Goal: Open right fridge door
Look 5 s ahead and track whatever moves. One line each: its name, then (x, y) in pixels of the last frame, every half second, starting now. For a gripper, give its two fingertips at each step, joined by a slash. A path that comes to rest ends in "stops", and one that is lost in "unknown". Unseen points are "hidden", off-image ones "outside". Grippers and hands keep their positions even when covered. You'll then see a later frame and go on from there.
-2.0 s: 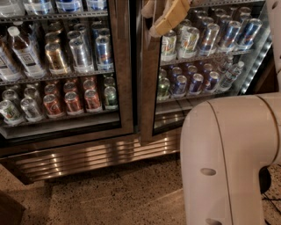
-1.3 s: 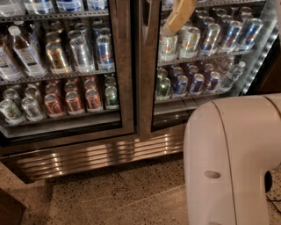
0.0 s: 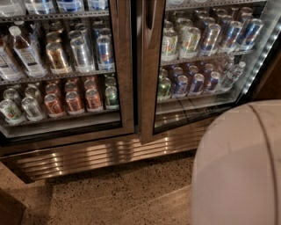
glass fridge door with steel frame: (205, 58) (191, 59) (191, 57) (191, 58) (191, 58) (205, 65) (245, 84) (252, 92) (256, 86) (258, 76) (258, 70)

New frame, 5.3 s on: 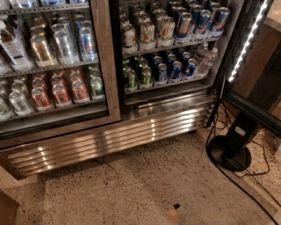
glass fridge door with steel frame: (259, 66) (259, 65) (259, 67) (258, 71) (258, 74) (258, 75) (258, 76) (258, 75) (258, 73) (258, 71) (258, 71)
robot gripper: outside outside outside outside outside outside outside (215, 31)/(263, 0) (207, 44)/(255, 0) (200, 56)/(247, 0) (187, 71)/(229, 19)

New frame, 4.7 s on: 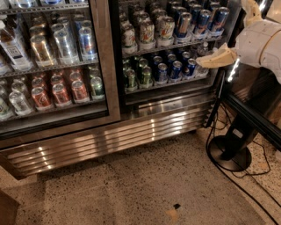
robot gripper: (197, 61)/(245, 0) (186, 76)/(227, 27) (182, 89)/(222, 50) (206, 99)/(251, 70) (230, 107)/(279, 88) (242, 112)/(279, 92) (246, 115)/(279, 93) (231, 111)/(275, 83) (216, 110)/(256, 79) (197, 114)/(230, 78) (179, 119)/(204, 77)

